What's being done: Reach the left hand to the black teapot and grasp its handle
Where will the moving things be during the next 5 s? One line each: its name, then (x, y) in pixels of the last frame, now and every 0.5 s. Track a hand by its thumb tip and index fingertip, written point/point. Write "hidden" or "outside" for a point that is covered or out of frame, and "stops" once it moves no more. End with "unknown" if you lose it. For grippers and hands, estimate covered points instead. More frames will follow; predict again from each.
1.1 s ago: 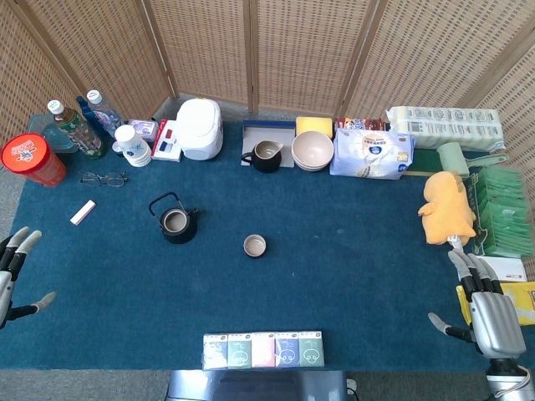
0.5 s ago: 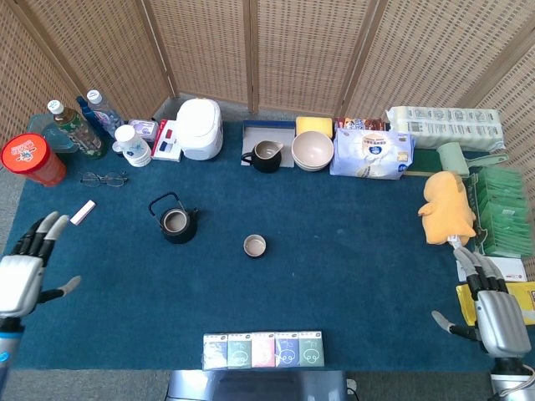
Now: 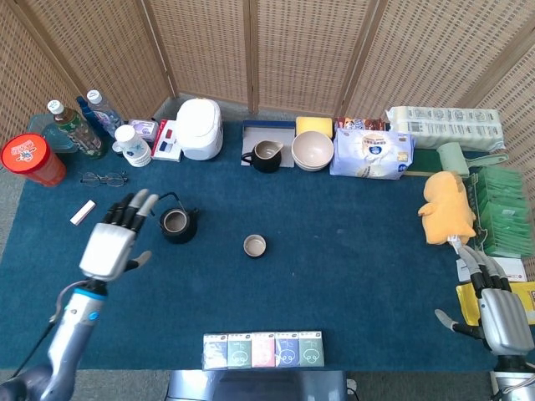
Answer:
black teapot: (176, 222) (176, 222) (176, 222) (175, 221) (171, 217) (163, 209) (158, 206) (158, 206) (158, 206) (158, 208) (156, 213)
left robot hand: (150, 252)/(157, 195) (183, 241)/(198, 189) (191, 237)/(208, 187) (188, 235)/(207, 186) (180, 229)/(195, 182) (159, 221)/(173, 173) (144, 223)/(157, 168) (143, 217)/(159, 161) (154, 205)/(170, 155) (156, 203)/(171, 166) (159, 201)/(170, 175)

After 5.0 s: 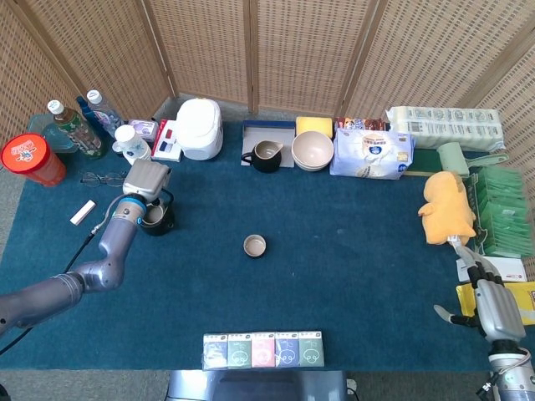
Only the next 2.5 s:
black teapot: (156, 213) (156, 214) (159, 212) (169, 209) (182, 222) (192, 223)
left robot hand: (159, 201)/(170, 175) (158, 203)/(169, 178) (157, 204)/(165, 181) (179, 201)/(178, 185) (190, 205)/(194, 190) (200, 209)/(205, 194)

